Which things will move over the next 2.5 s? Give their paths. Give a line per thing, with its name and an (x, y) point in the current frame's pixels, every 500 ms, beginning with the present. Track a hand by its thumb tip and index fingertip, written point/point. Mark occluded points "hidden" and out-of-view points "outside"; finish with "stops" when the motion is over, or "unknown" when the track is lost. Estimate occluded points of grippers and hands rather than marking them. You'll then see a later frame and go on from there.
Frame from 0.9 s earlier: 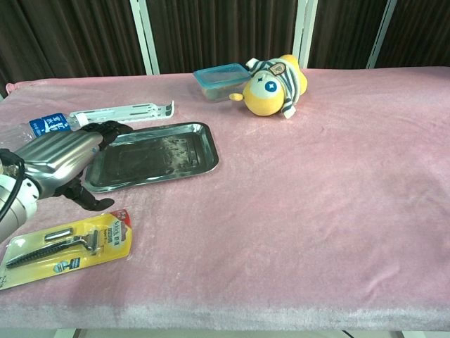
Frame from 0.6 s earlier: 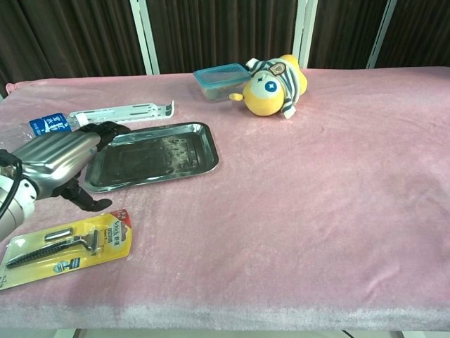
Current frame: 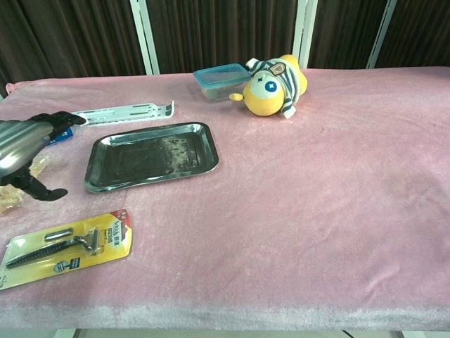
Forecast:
clear bag of yellow snacks: (15, 179) (15, 179) (15, 180) (54, 152) (104, 138) (146, 143)
robot hand: (67, 192)/(86, 121) (20, 203)/(37, 137) (14, 205)/(25, 158) (61, 160)/(65, 128) (116, 136)/(120, 105) (155, 139)/(167, 99)

